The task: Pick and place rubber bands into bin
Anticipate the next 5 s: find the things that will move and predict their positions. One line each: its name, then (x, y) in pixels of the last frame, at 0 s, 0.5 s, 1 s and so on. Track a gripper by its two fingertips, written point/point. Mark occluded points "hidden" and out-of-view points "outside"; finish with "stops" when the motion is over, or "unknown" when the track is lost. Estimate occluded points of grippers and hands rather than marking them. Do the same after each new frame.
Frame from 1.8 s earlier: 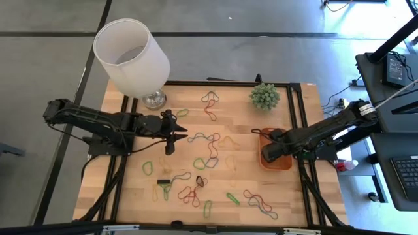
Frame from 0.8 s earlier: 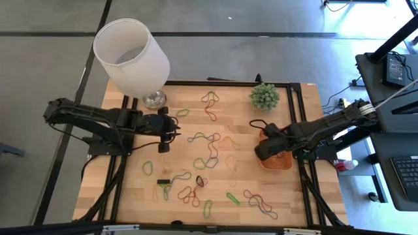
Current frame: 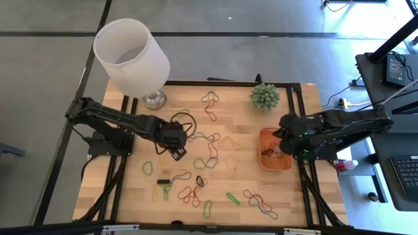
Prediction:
green rubber band: (148, 168) hidden hidden hidden hidden hidden hidden hidden (238, 140) (238, 138) hidden
robot's left gripper: (173, 144)/(176, 147) (151, 159)/(155, 160) (149, 167)/(153, 167) (155, 171)/(156, 171) (171, 165)/(171, 165) (204, 147)/(204, 147) (232, 145)/(232, 145) (239, 136)/(239, 137) (239, 135)/(239, 135) (237, 134)/(239, 138) (213, 121)/(215, 125)
robot's right gripper: (273, 136)/(273, 135) (276, 136)/(276, 136) (276, 137)/(276, 137) (276, 137)/(276, 136) (276, 137)/(276, 136) (271, 136)/(271, 135) (248, 143)/(247, 137) (238, 148)/(236, 137) (233, 145)/(233, 144) (236, 143)/(236, 143) (256, 129)/(256, 128)

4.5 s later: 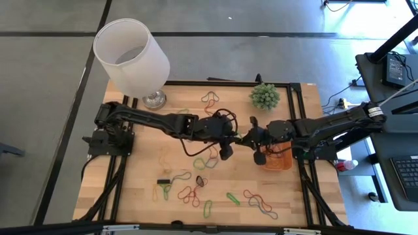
green rubber band: (238, 138) hidden hidden hidden hidden hidden hidden hidden (274, 142) stops
robot's left gripper: (237, 134)/(239, 138) (213, 121)/(215, 125) (198, 112)/(201, 116) (196, 108)/(198, 113) (194, 114)/(196, 118) (195, 114)/(197, 118) (201, 118)/(202, 122) (207, 118)/(210, 121) (214, 96)/(219, 101) (211, 83)/(215, 87) (208, 91)/(211, 95)
robot's right gripper: (236, 143)/(236, 143) (256, 129)/(256, 128) (273, 133)/(273, 133) (272, 140)/(272, 140) (271, 145)/(272, 144) (271, 145)/(276, 142) (268, 140)/(270, 136) (273, 137)/(274, 132) (268, 138)/(269, 134) (263, 126)/(265, 123) (262, 121)/(264, 119)

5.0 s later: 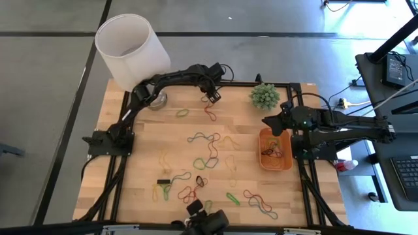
robot's left gripper: (208, 91)/(211, 95) (210, 89)/(214, 92) (211, 95)/(216, 96) (210, 97)/(215, 98) (206, 100)/(211, 101) (207, 103)/(210, 103) (208, 105)/(208, 105) (214, 104)/(214, 104) (213, 104)/(215, 105) (205, 103)/(209, 104) (205, 109)/(206, 110)
robot's right gripper: (262, 121)/(264, 119) (262, 121)/(264, 119) (261, 127)/(263, 124) (265, 132)/(267, 128) (268, 134)/(270, 130) stops

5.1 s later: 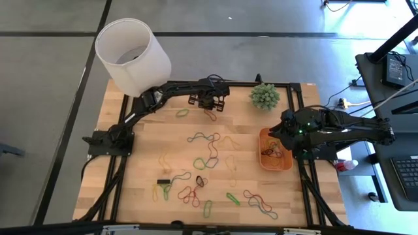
red rubber band: (210, 110) (214, 114) (221, 116) hidden hidden hidden hidden (272, 138) (275, 144) hidden (276, 151)
robot's left gripper: (205, 110)/(206, 110) (210, 111)/(211, 111) (227, 113)/(227, 113) (250, 119)/(250, 119) (254, 118)/(254, 119) (255, 121)/(255, 121) (254, 122)/(255, 123) (251, 124)/(253, 127) (248, 127)/(249, 129) (241, 130)/(241, 130) (214, 128)/(214, 128)
robot's right gripper: (268, 135)/(269, 131) (268, 135)/(269, 131) (268, 135)/(269, 131) (264, 133)/(264, 128) (250, 137)/(250, 132) (243, 131)/(245, 123) (244, 129)/(244, 128) (260, 133)/(260, 133) (276, 142)/(276, 142) (273, 148)/(273, 148) (269, 147)/(272, 145)

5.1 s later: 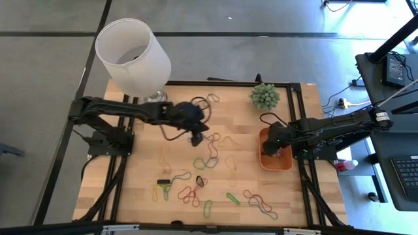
yellow rubber band: (231, 170) (231, 170) (231, 170) (231, 170) (231, 170) (232, 170) (234, 168) (236, 166) (252, 157) (267, 148) (270, 150)
robot's left gripper: (208, 129)/(208, 129) (199, 134)/(199, 134) (198, 136)/(198, 136) (195, 152)/(195, 152) (187, 158)/(187, 158) (184, 160)/(184, 160) (187, 146)/(187, 146) (179, 137)/(179, 137) (172, 130)/(172, 130) (172, 124)/(172, 124) (172, 121)/(172, 121)
robot's right gripper: (269, 147)/(273, 145) (273, 143)/(279, 141) (244, 145)/(245, 141) (230, 159)/(231, 154) (227, 167)/(234, 162) (226, 171)/(235, 166) (233, 167)/(233, 167) (240, 153)/(241, 153) (272, 142)/(272, 142) (287, 149)/(287, 149) (280, 144)/(280, 144)

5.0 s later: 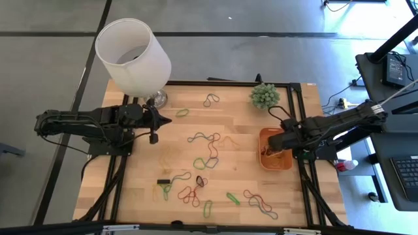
robot's left gripper: (172, 121)/(172, 121) (172, 120)/(172, 120) (172, 122)/(172, 122) (172, 128)/(172, 128) (172, 131)/(172, 131) (172, 136)/(172, 136) (171, 138)/(171, 138) (171, 137)/(171, 138) (171, 136)/(171, 136) (172, 132)/(172, 132) (172, 132)/(172, 132)
robot's right gripper: (282, 144)/(282, 144) (274, 149)/(274, 149) (266, 150)/(273, 150) (256, 168)/(259, 167) (262, 200)/(265, 198) (260, 203)/(265, 200) (266, 199)/(266, 199) (267, 179)/(267, 179) (276, 154)/(276, 154) (270, 153)/(271, 153) (269, 157)/(275, 158)

